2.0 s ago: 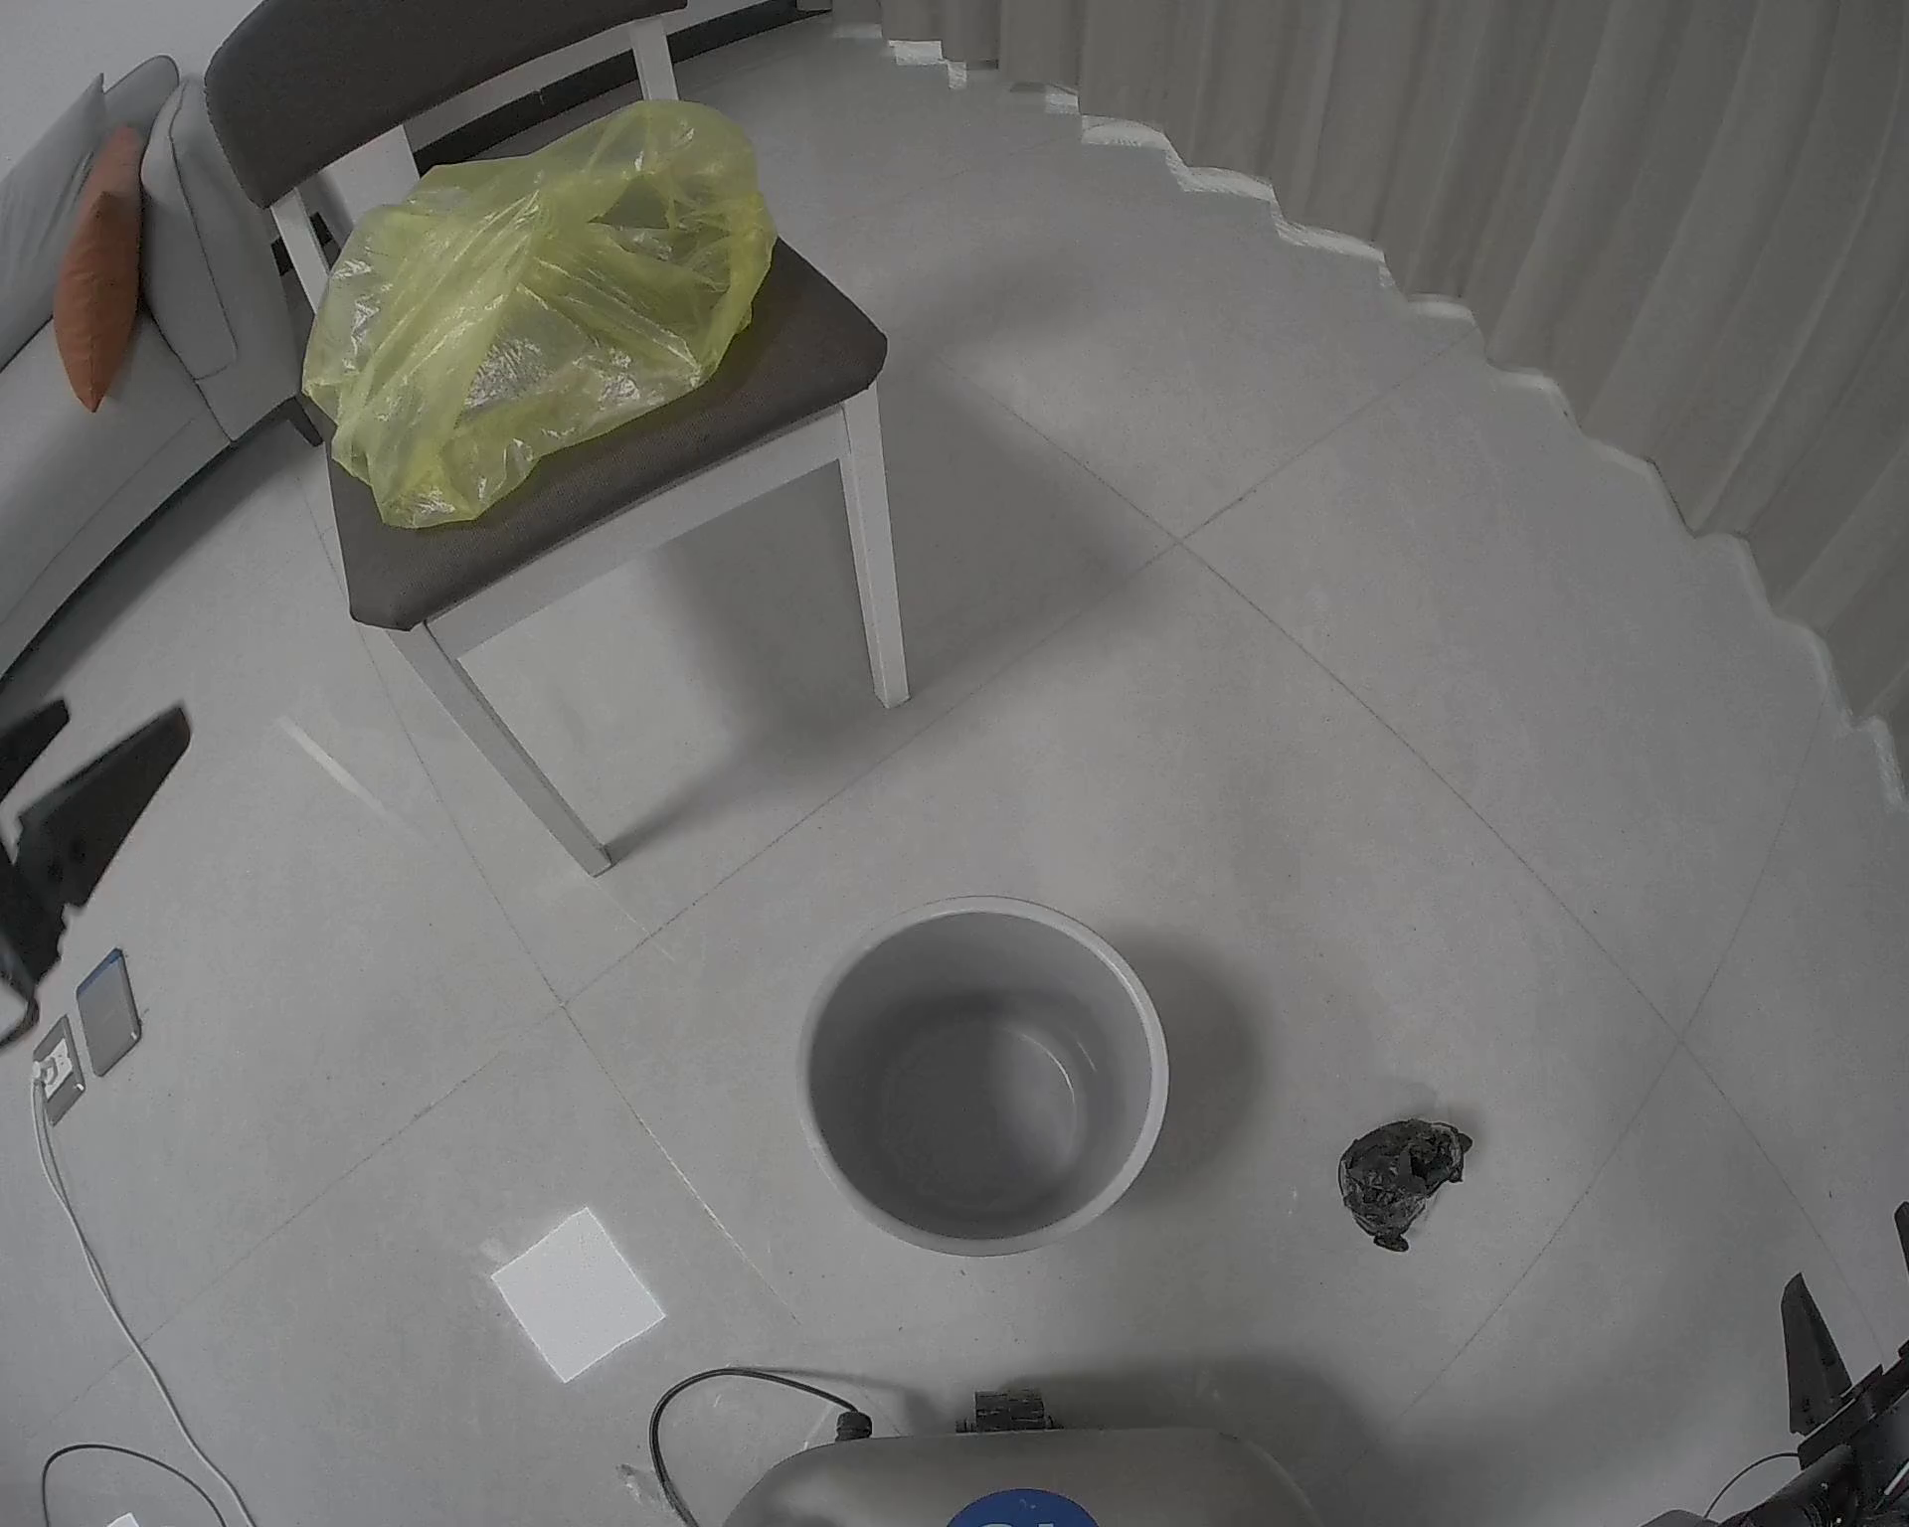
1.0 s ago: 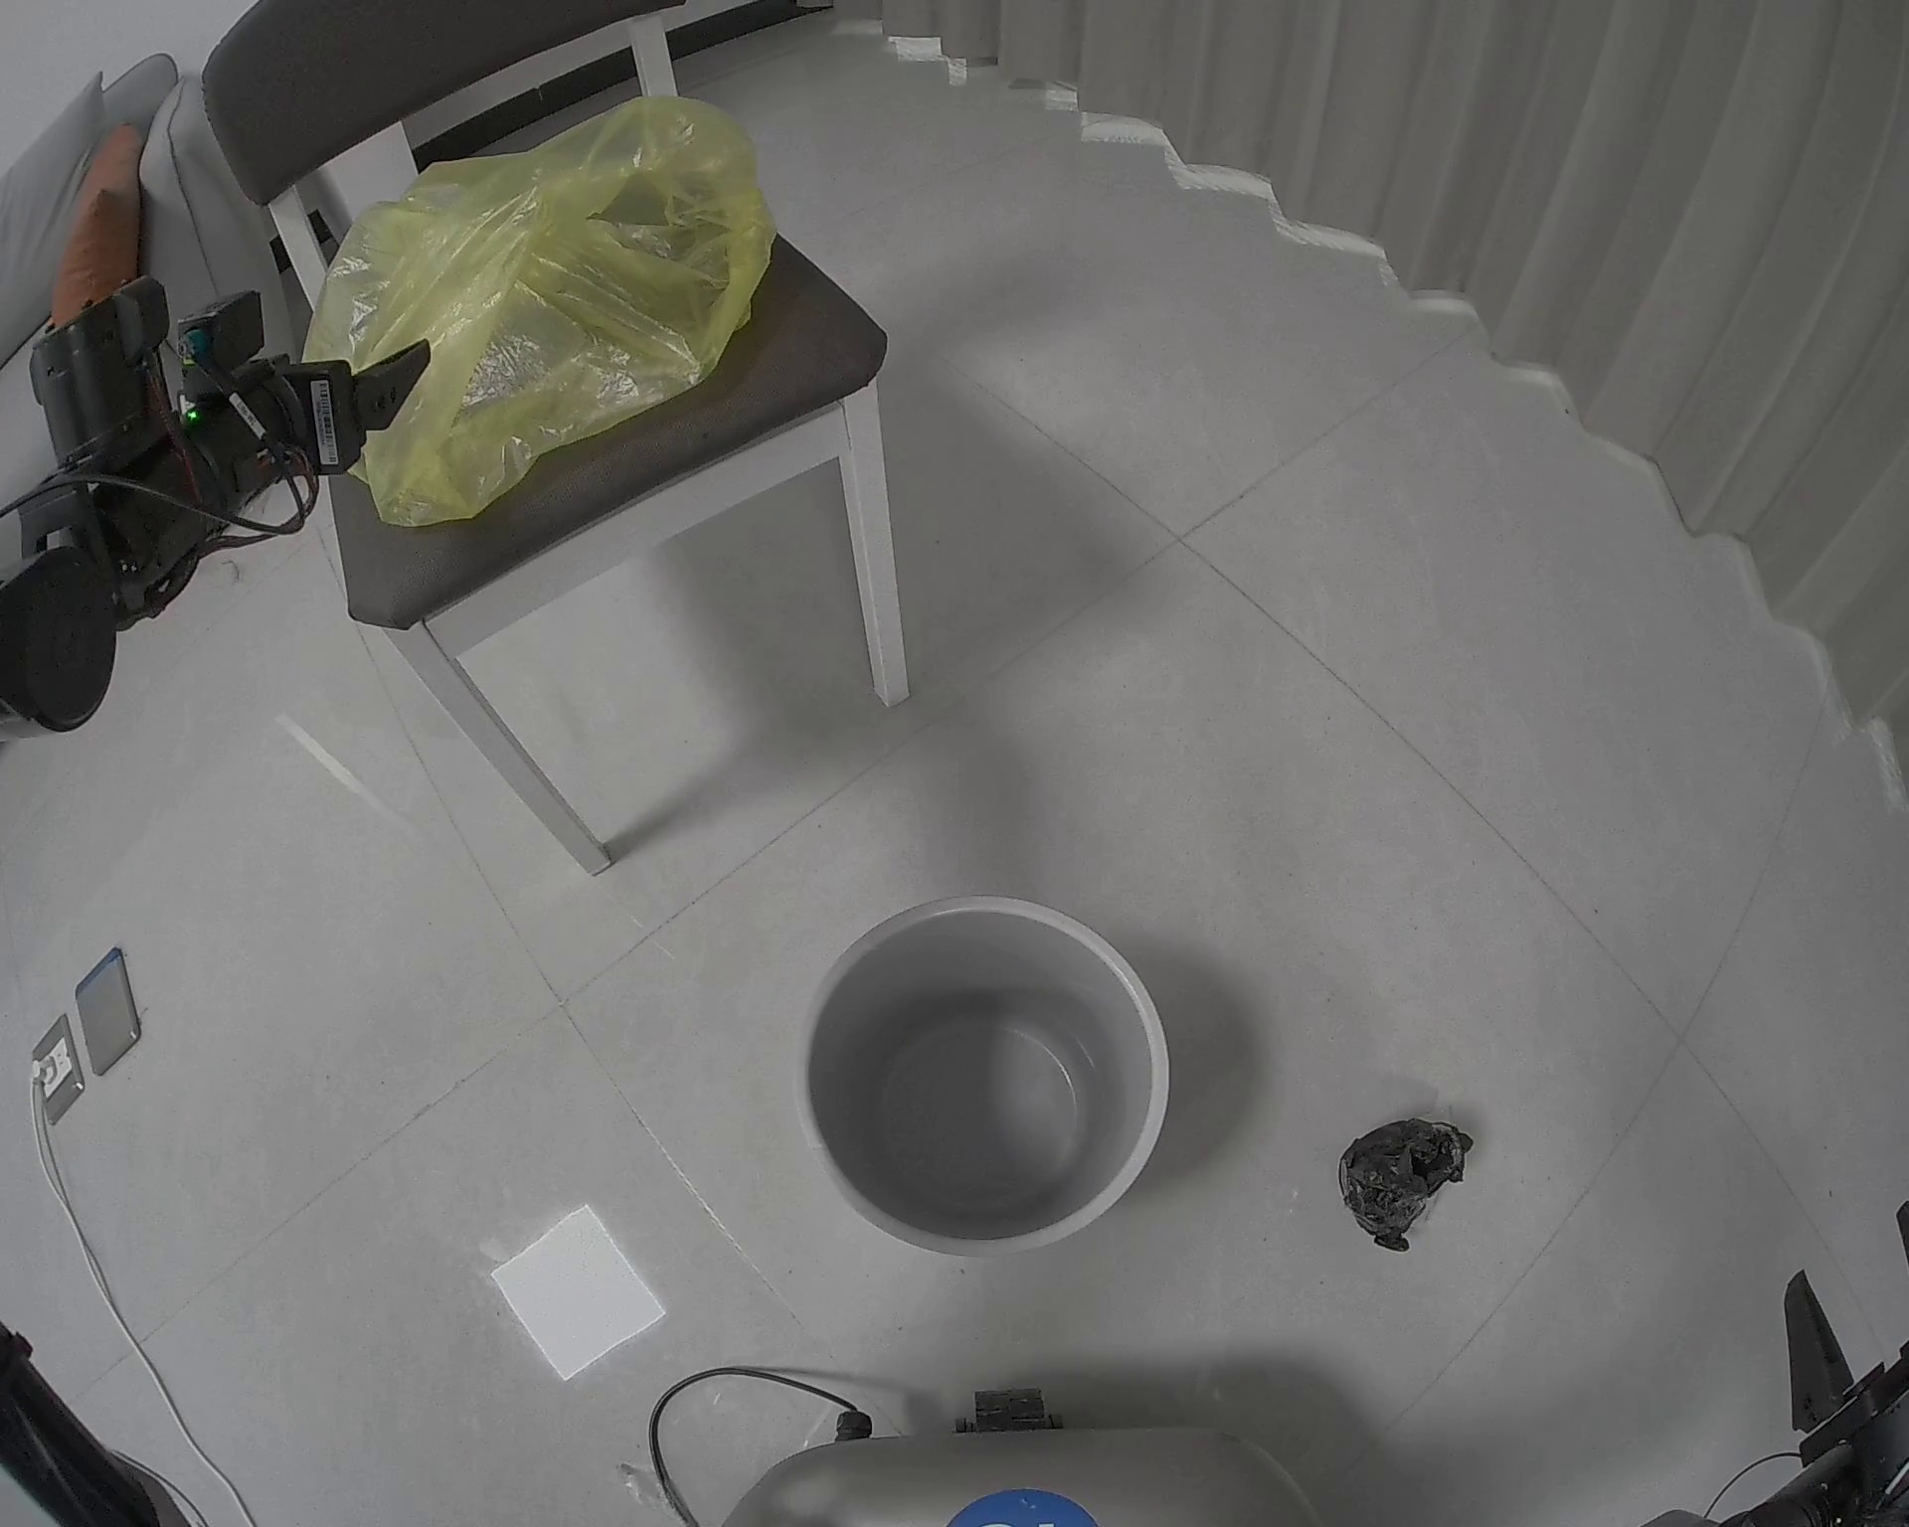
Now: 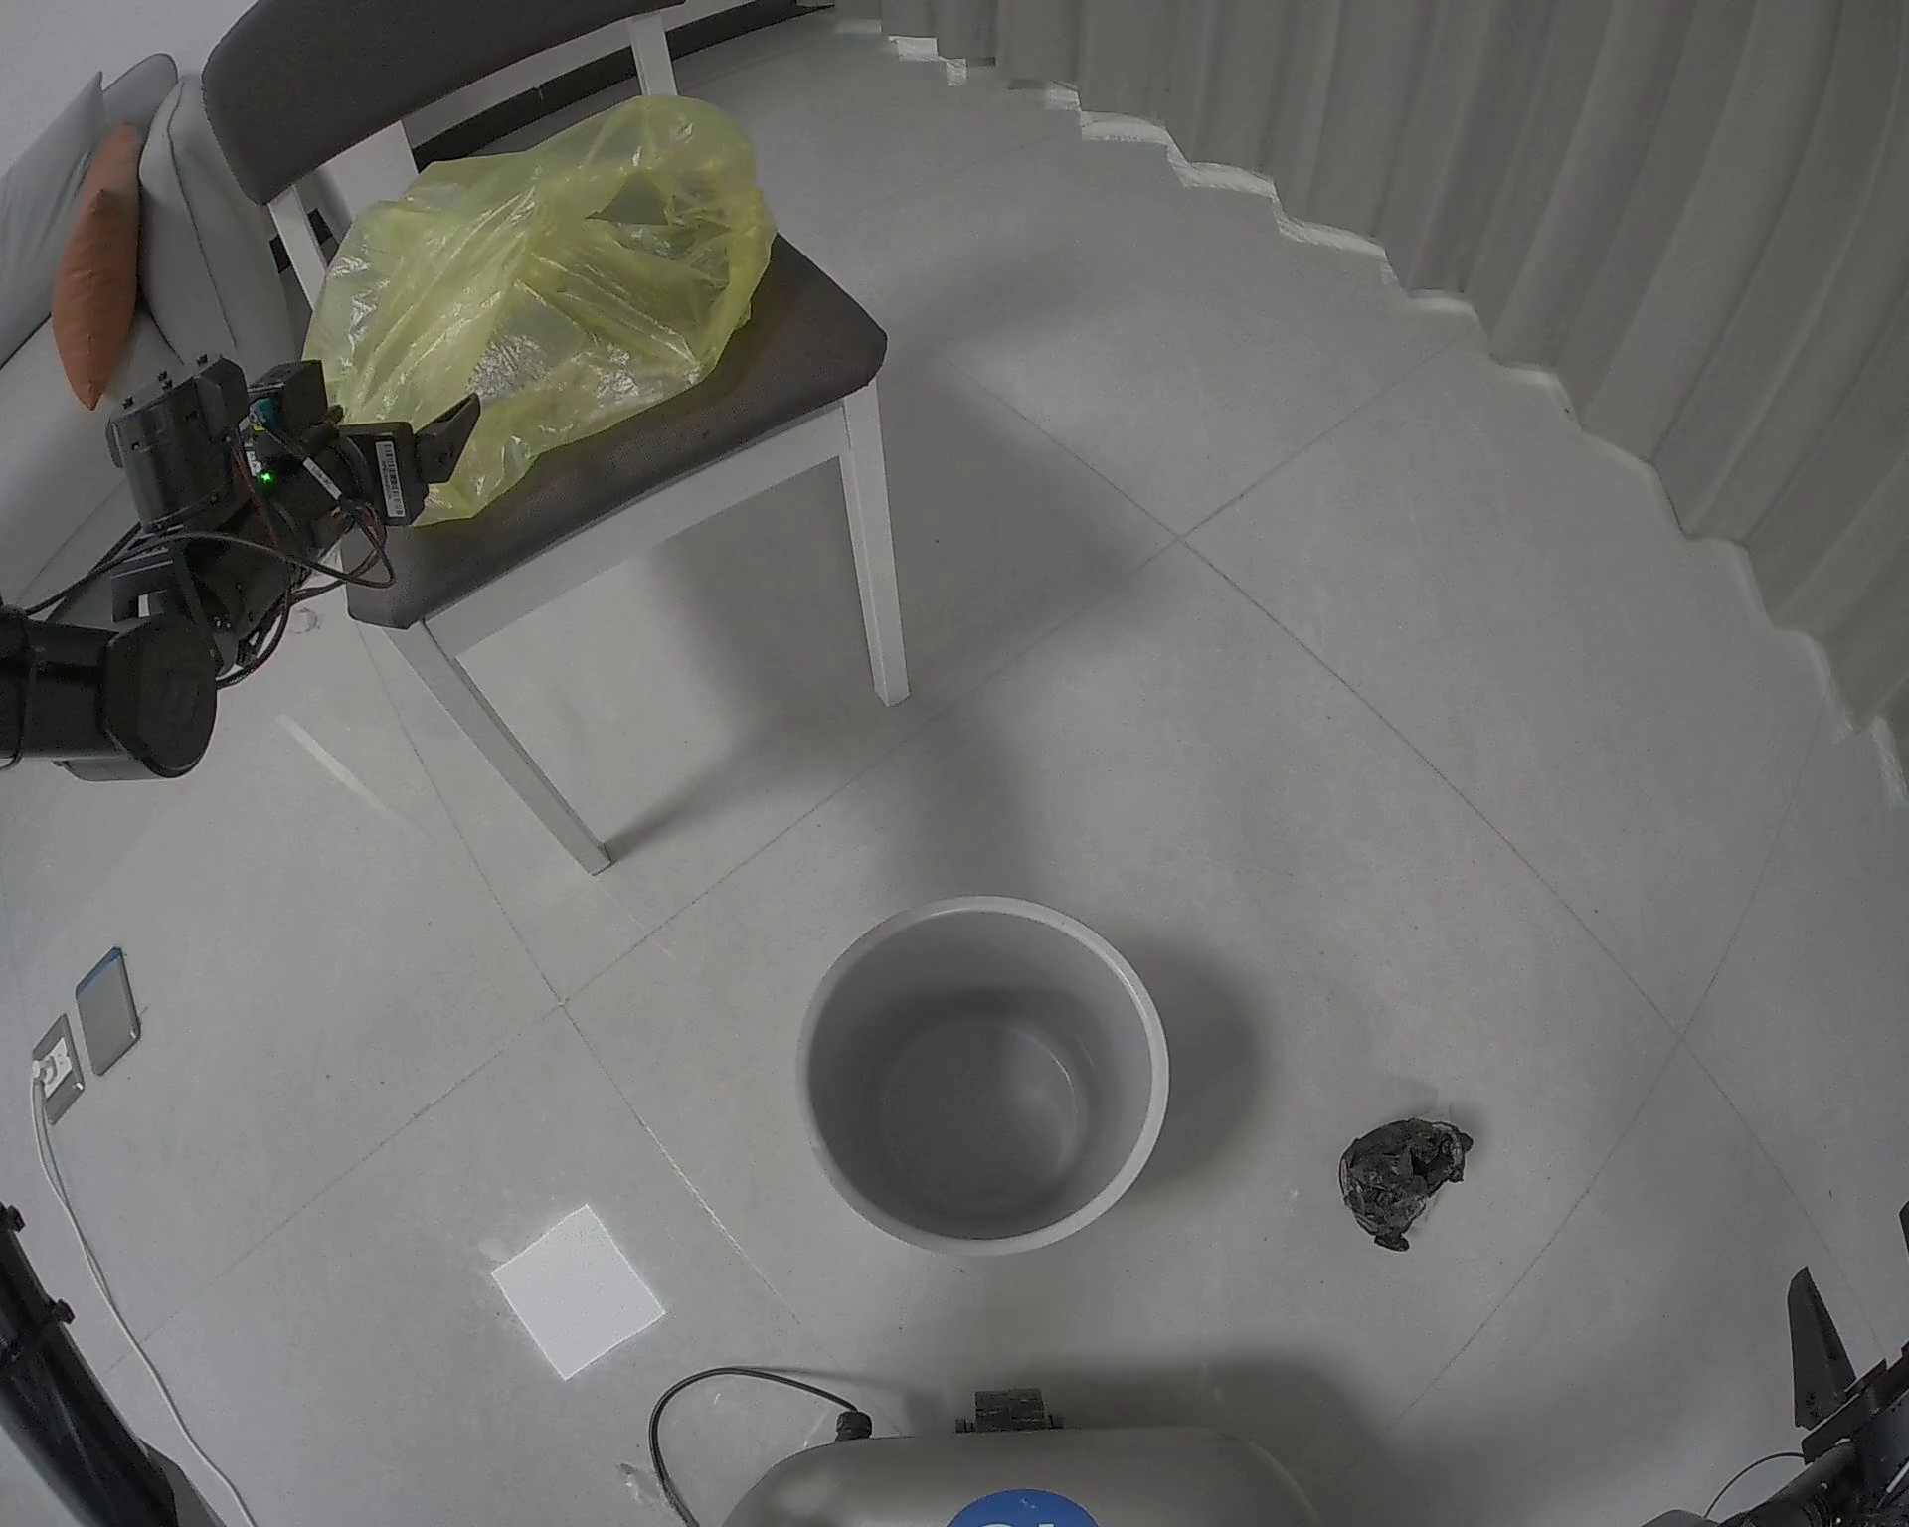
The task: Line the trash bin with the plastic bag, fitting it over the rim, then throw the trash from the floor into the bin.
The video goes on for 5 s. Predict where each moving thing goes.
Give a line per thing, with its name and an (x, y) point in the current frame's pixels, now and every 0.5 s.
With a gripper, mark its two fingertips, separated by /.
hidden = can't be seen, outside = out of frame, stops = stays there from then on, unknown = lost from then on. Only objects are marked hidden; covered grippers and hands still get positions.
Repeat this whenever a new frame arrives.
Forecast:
yellow plastic bag: (537, 307) (542, 299) (547, 290) (562, 251) (587, 329) (645, 506) (738, 580) (817, 650) (844, 710) (863, 734) (882, 759)
robot's left gripper: (339, 420)/(469, 415) (378, 449)/(438, 445) (387, 433)/(393, 433) (423, 300)/(430, 302) (385, 35)/(391, 38) (301, 235)/(299, 248) (427, 402)/(426, 419) (469, 416)/(467, 434) (479, 439)/(478, 458) (510, 456)/(508, 475) (530, 466)/(529, 485)
robot's right gripper: (1809, 1262)/(1907, 1204) (1810, 1261)/(1907, 1204) (1869, 1219)/outside outside (1889, 294)/outside (1679, 311)/(1763, 318) (1530, 387)/(1628, 379) (1336, 505)/(1458, 475) (1264, 717)/(1391, 650) (1171, 783)/(1303, 711) (1110, 917)/(1240, 836)

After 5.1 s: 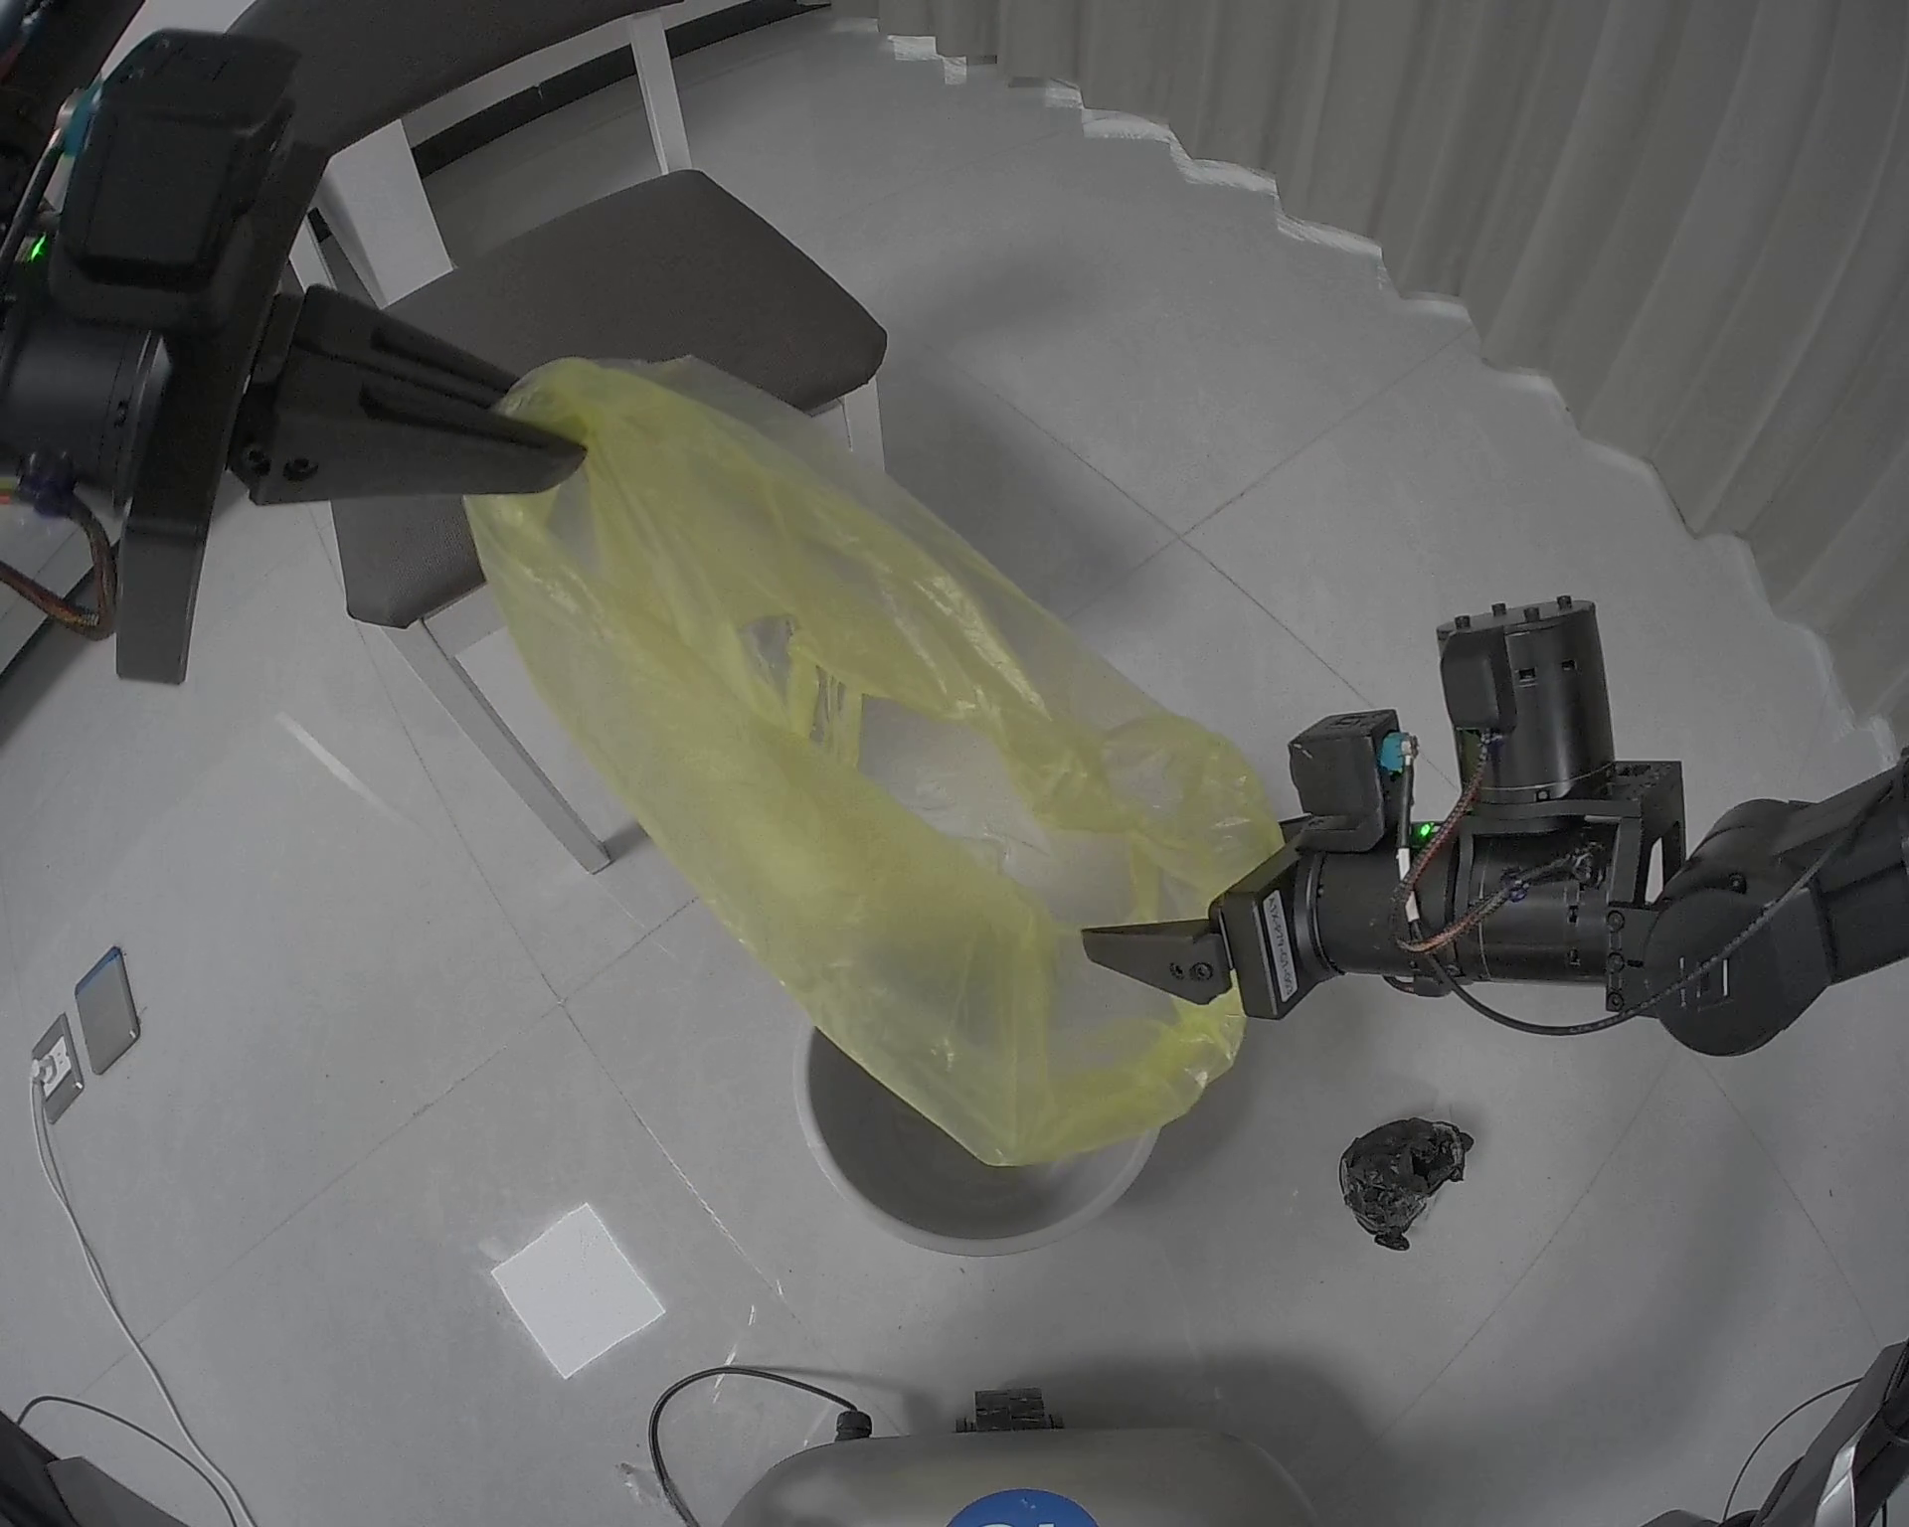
yellow plastic bag: (886, 763) (877, 780) (860, 802) (831, 794) (832, 794) (882, 891) (933, 989) (962, 1072) (955, 1100) stops
robot's left gripper: (531, 472)/(530, 490) (537, 473)/(537, 491) (477, 504)/(482, 509) (450, 417)/(456, 417) (486, 293)/(493, 293) (568, 486)/(577, 487) (633, 762)/(642, 766) (666, 912)/(675, 918) (646, 984)/(655, 990) (665, 909)/(673, 912) (703, 967)/(711, 970)
robot's right gripper: (1103, 913)/(1233, 832) (1191, 901)/(1197, 897) (1206, 934)/(1212, 930) (1220, 1009)/(1226, 1005) (1227, 1026)/(1233, 1022) (1233, 1026)/(1239, 1021) (1255, 1047)/(1260, 1042) (1282, 1088)/(1288, 1082) (1289, 1095)/(1294, 1090) (1211, 1042)/(1216, 1038) (1185, 1048)/(1190, 1044)

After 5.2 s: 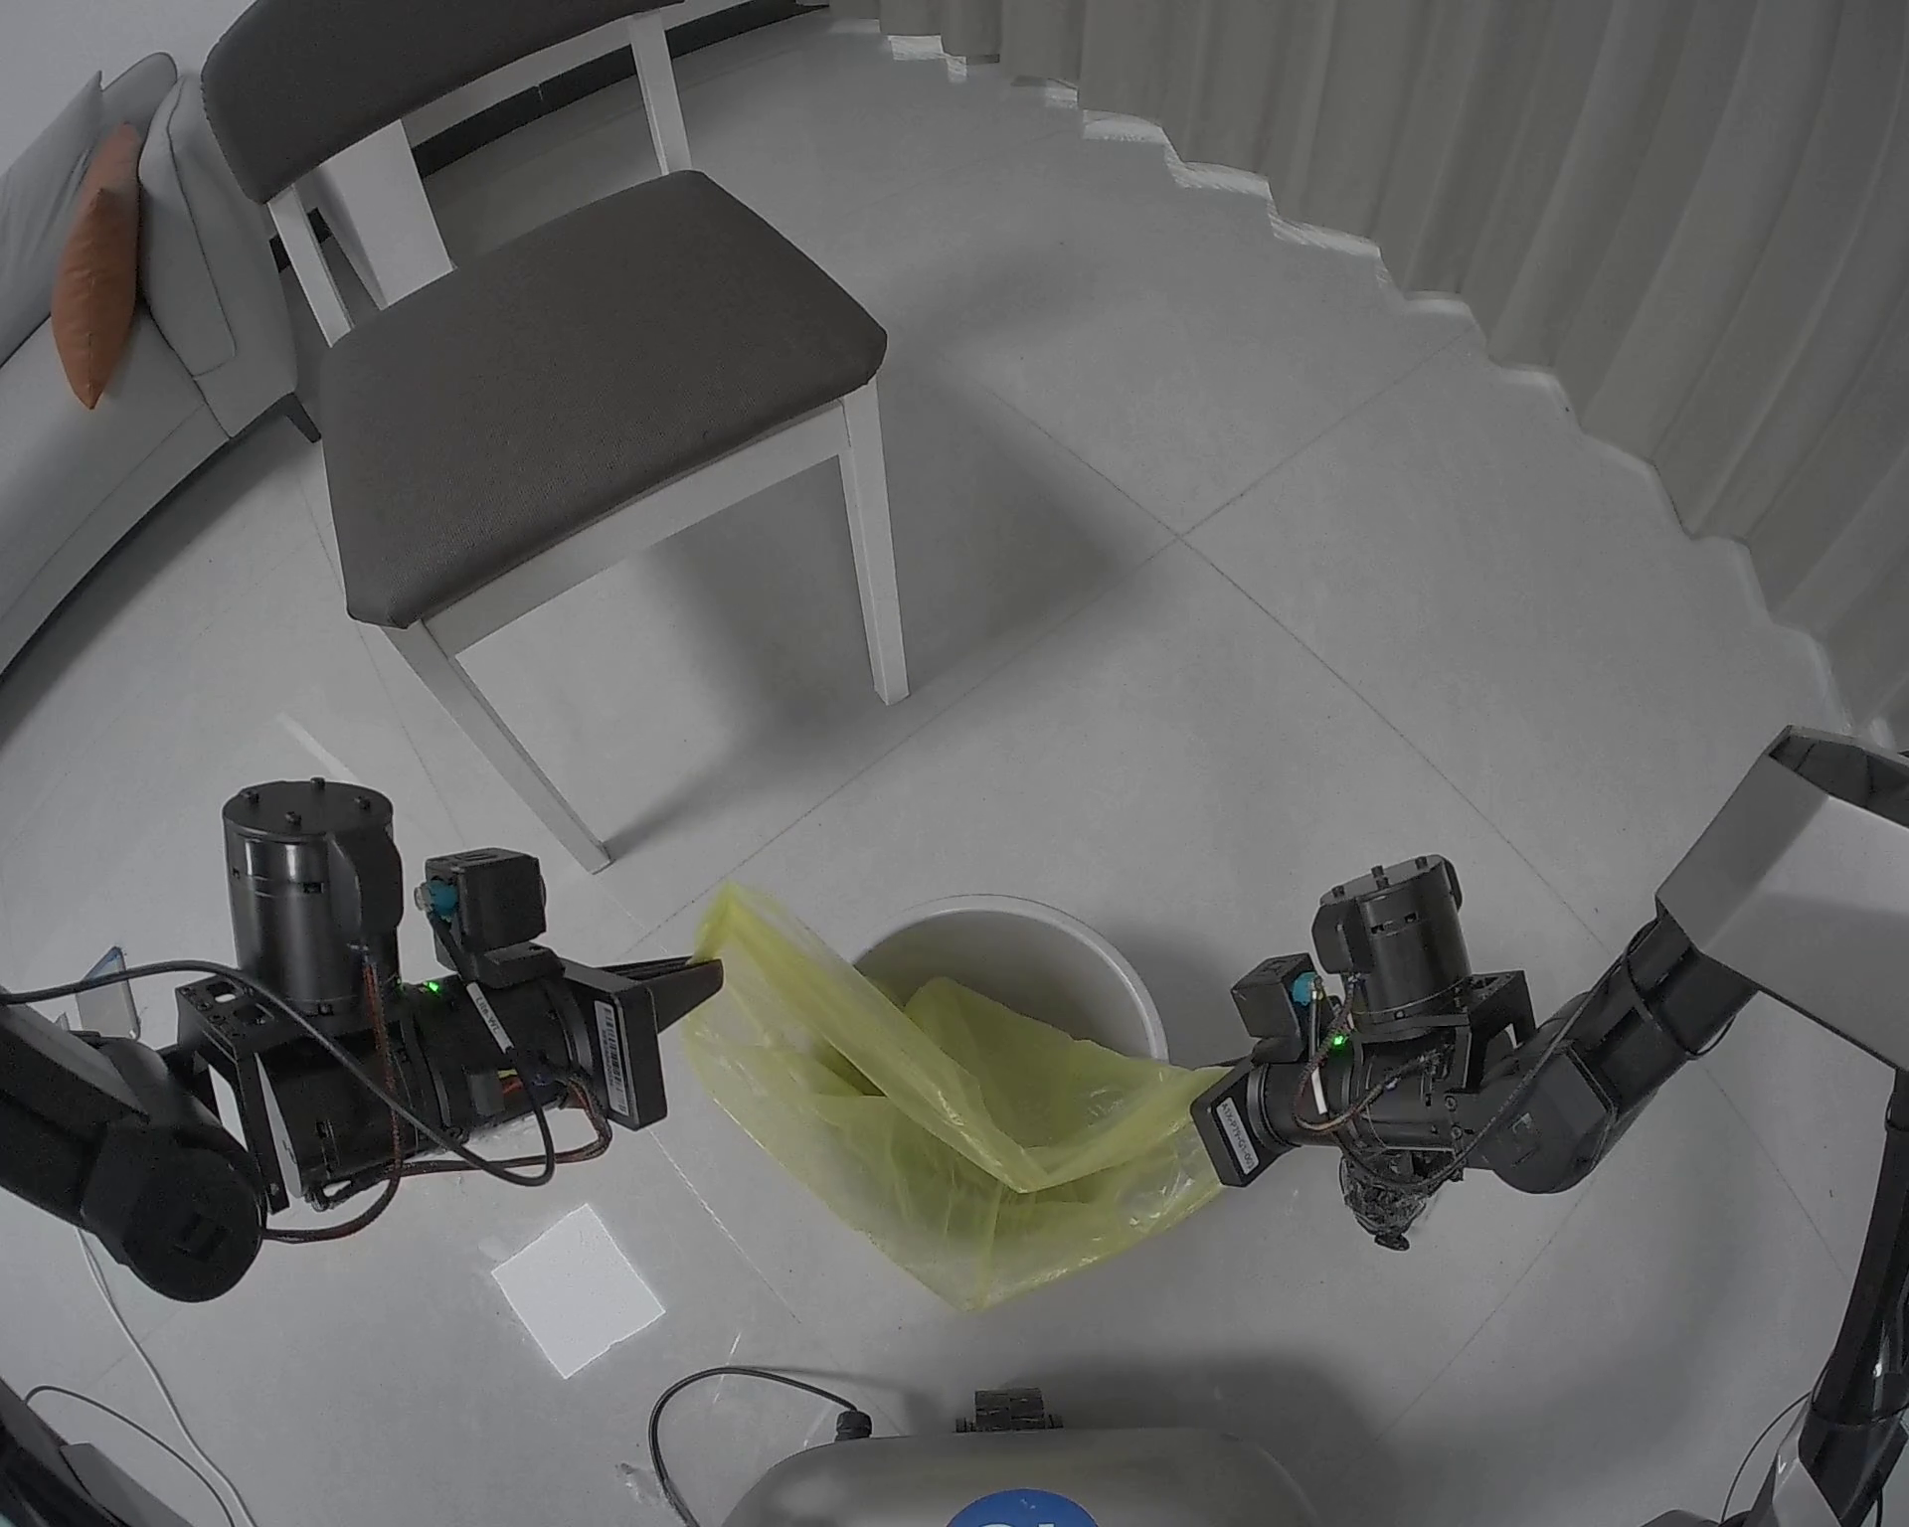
yellow plastic bag: (940, 1106) (951, 1118) (937, 1142) (951, 1136) (946, 1154) (943, 1151) (939, 1154) (935, 1157) (934, 1160) (922, 1155) (919, 1154)
robot's left gripper: (708, 989)/(715, 992) (718, 1012)/(726, 1014) (691, 1071)/(699, 1073) (684, 1046)/(691, 1048) (663, 1116)/(670, 1119) (653, 1110)/(660, 1112) (651, 1115)/(659, 1117) (628, 1162)/(636, 1164) (542, 1147)/(675, 1174) (518, 1145)/(658, 1171) (517, 1158)/(657, 1188)
robot's right gripper: (1188, 1071)/(1193, 1068) (1210, 1078)/(1215, 1074) (1157, 1118)/(1254, 1044) (1200, 1071)/(1308, 988) (1192, 1133)/(1296, 1042) (1205, 1148)/(1309, 1053) (1169, 1124)/(1276, 1013) (1132, 1105)/(1243, 978) (1144, 1097)/(1254, 962) (1052, 1172)/(1144, 1020) (996, 1232)/(1071, 1075)

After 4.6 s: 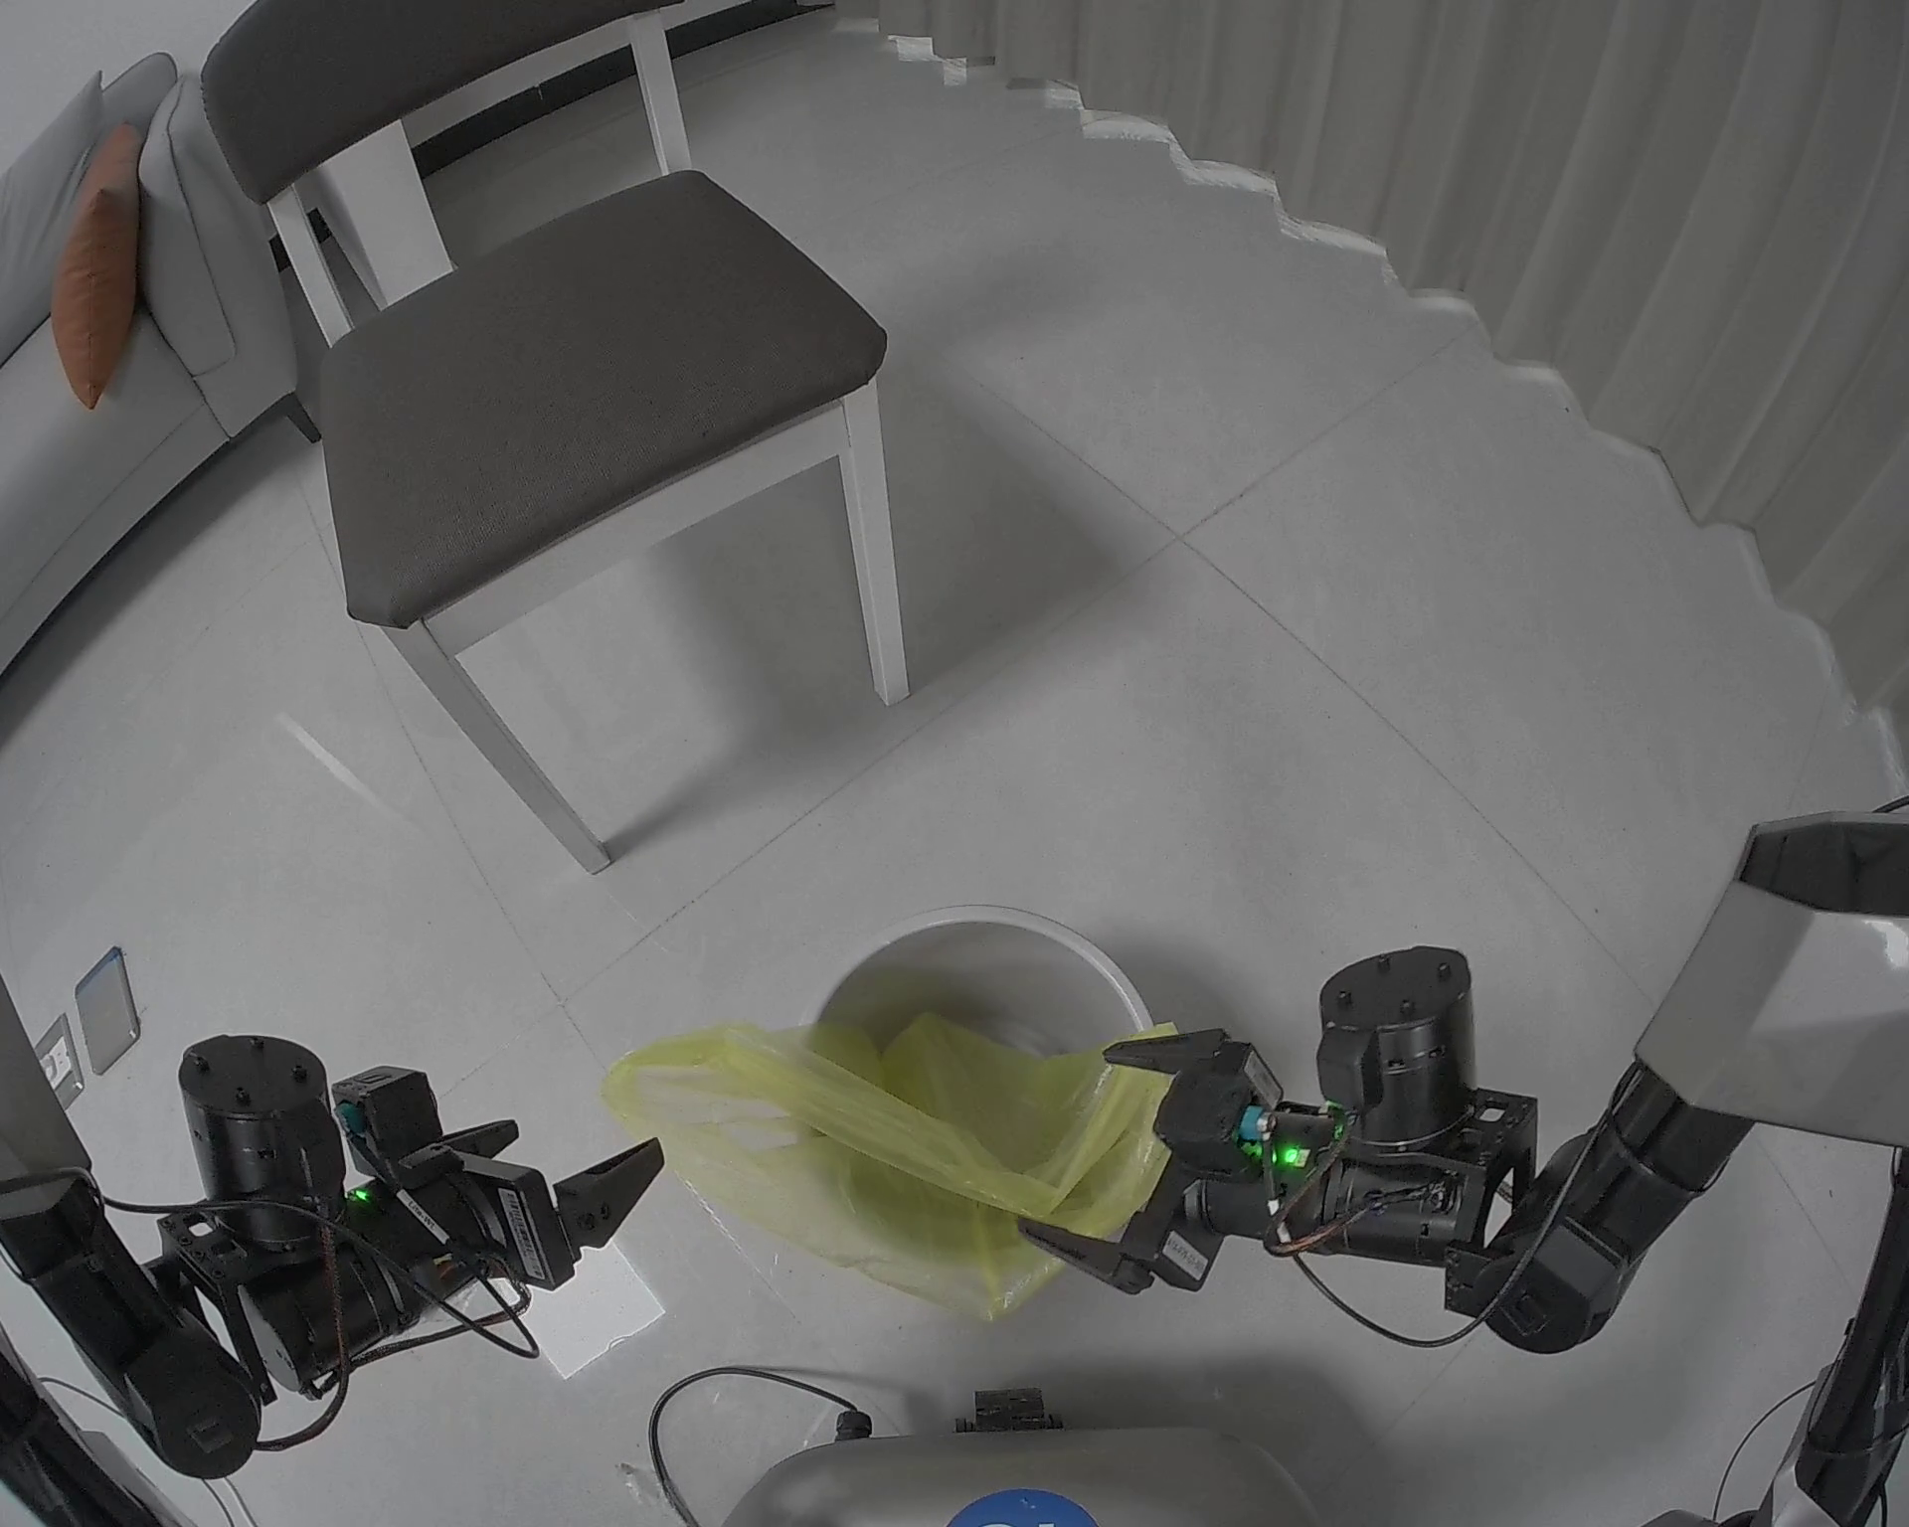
yellow plastic bag: (919, 1154) (919, 1154) (919, 1154) (919, 1154) (919, 1142) (919, 1110) (931, 1082) (944, 1055) stops
robot's left gripper: (516, 1144)/(655, 1171) (517, 1158)/(657, 1188) (515, 1134)/(656, 1165) (521, 1132)/(663, 1165) (518, 1124)/(658, 1150) (519, 1124)/(659, 1150) (517, 1123)/(656, 1146) (509, 1119)/(648, 1138) (507, 1119)/(644, 1133) (522, 1126)/(659, 1141) (535, 1126)/(672, 1138)
robot's right gripper: (1033, 1198)/(1120, 1042) (986, 1225)/(1059, 1069) (945, 1196)/(1012, 1050) (947, 1186)/(1010, 1049) (984, 1097)/(988, 1089) (978, 946)/(982, 938) (983, 853)/(988, 846) (1005, 817)/(1009, 810) (1017, 779)/(1021, 773) (1024, 826)/(1029, 820) (1016, 869)/(1020, 863)

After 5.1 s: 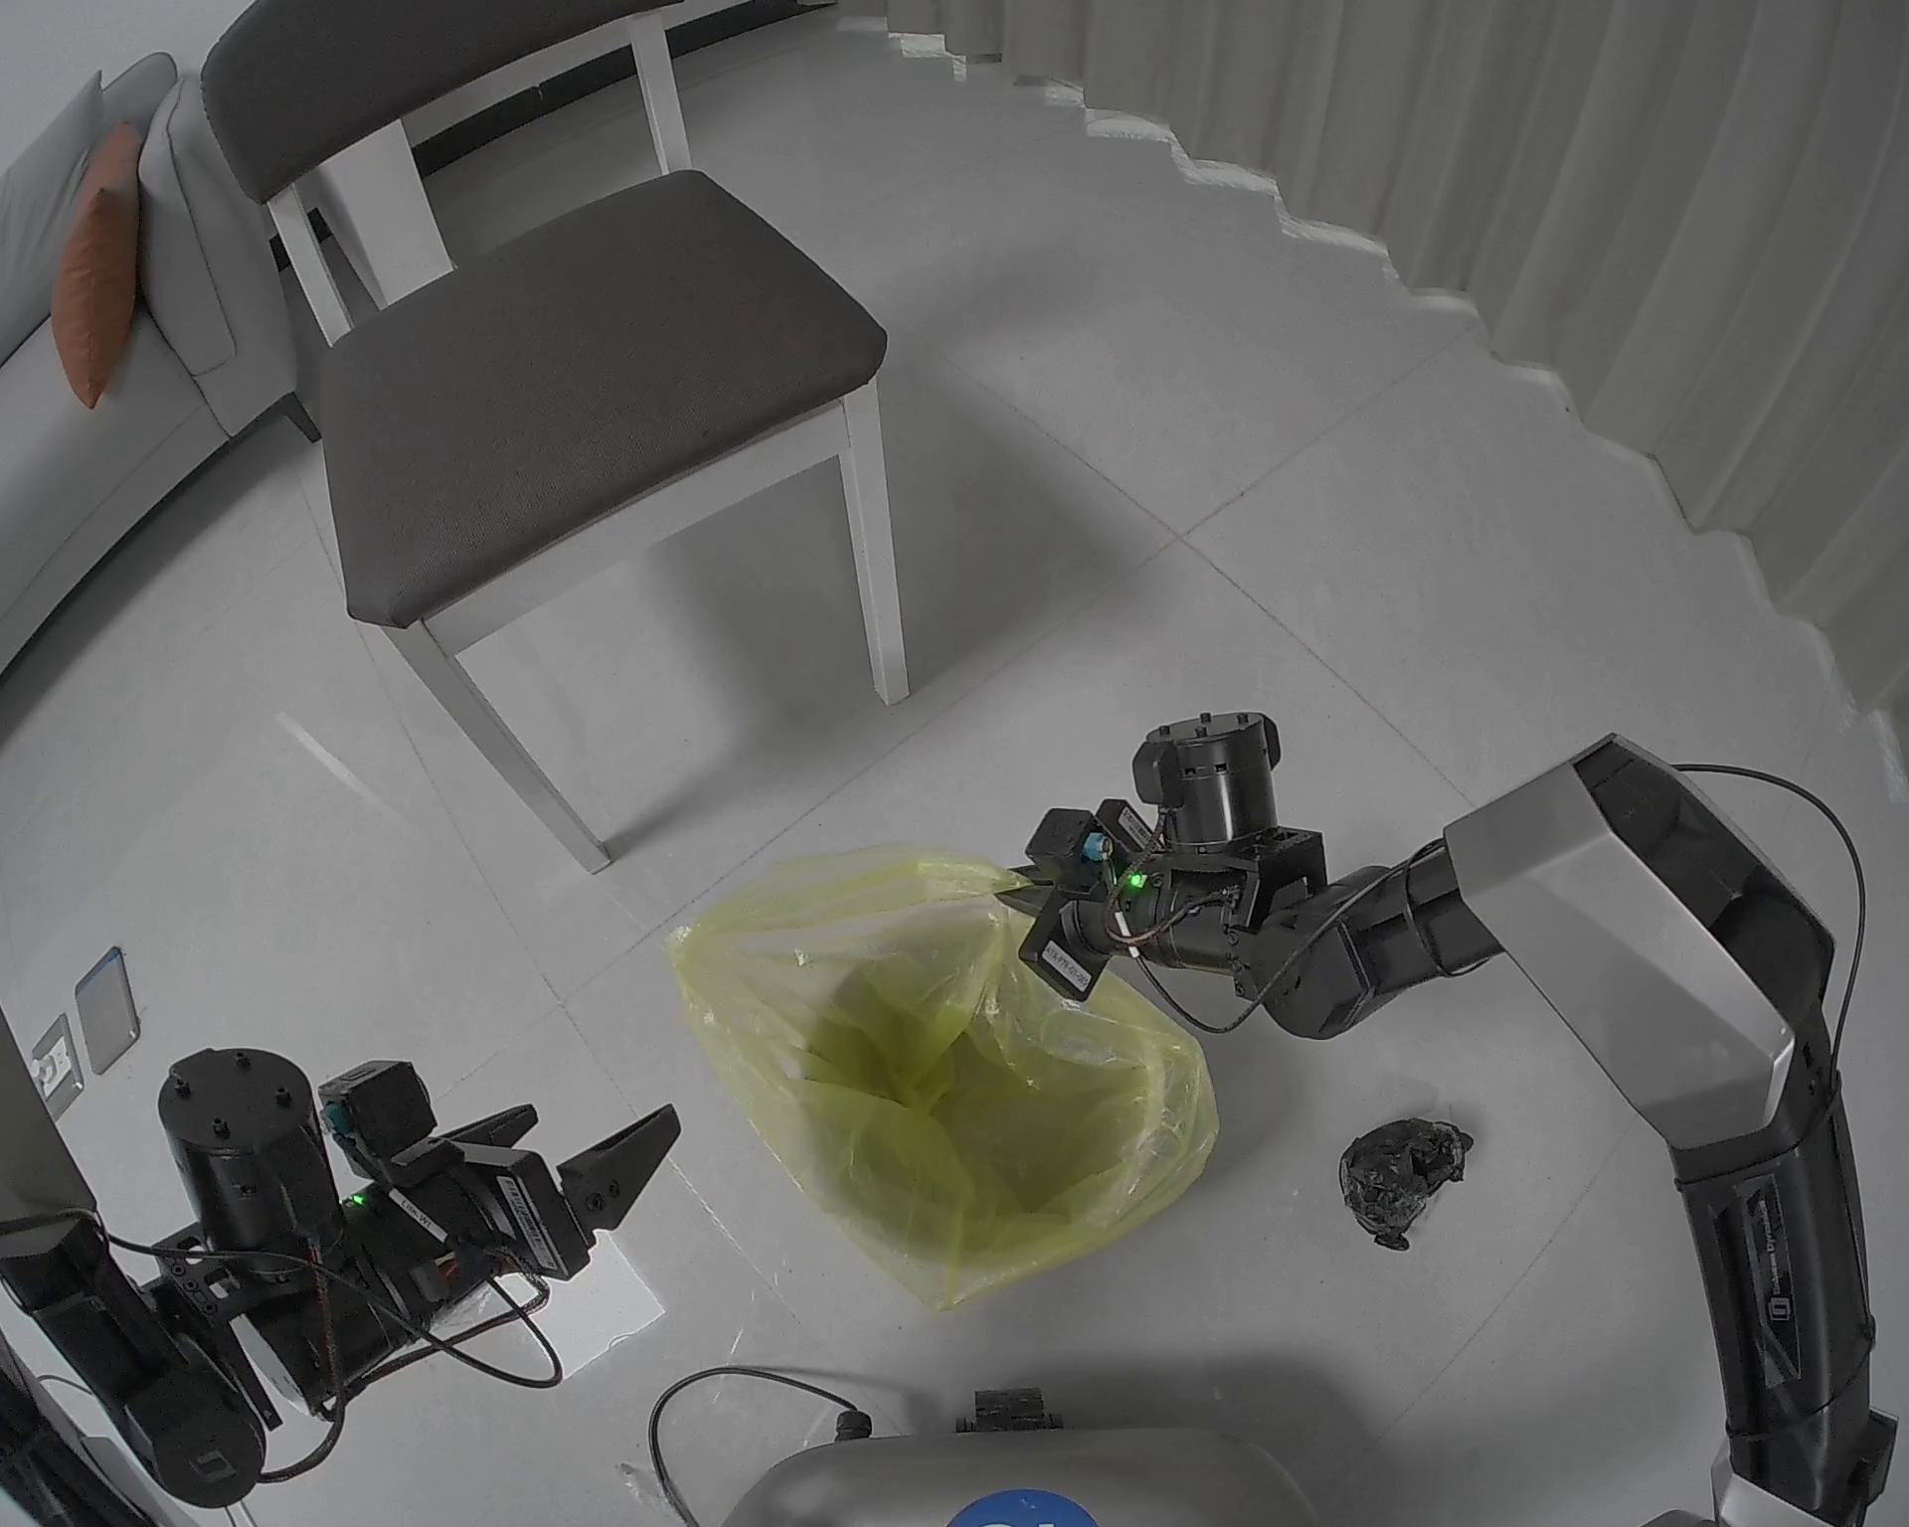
yellow plastic bag: (949, 1062) (934, 1091) (934, 1091) (934, 1086) (934, 1068) (934, 1020) (934, 982) (934, 969) stops
gray round trash bin: (978, 1083) (978, 1083) (978, 1083) (978, 1083) (978, 1083) (976, 1040) (975, 1006) (975, 993) stops
robot's left gripper: (533, 1128)/(671, 1139) (527, 1126)/(666, 1134) (521, 1125)/(660, 1131) (520, 1124)/(660, 1130) (546, 1129)/(691, 1146) (553, 1113)/(703, 1139) (525, 1099)/(677, 1123) (557, 1060)/(715, 1085) (587, 975)/(744, 970) (628, 998)/(782, 992) (710, 1000)/(762, 997)
robot's right gripper: (1015, 871)/(1019, 865) (981, 927)/(1055, 815) (984, 929)/(1063, 809) (984, 927)/(1064, 804) (989, 925)/(1072, 798) (994, 907)/(1078, 780) (995, 896)/(1082, 768) (993, 867)/(1092, 749) (1027, 843)/(1129, 729) (1026, 874)/(1127, 758) (1040, 870)/(1142, 750)

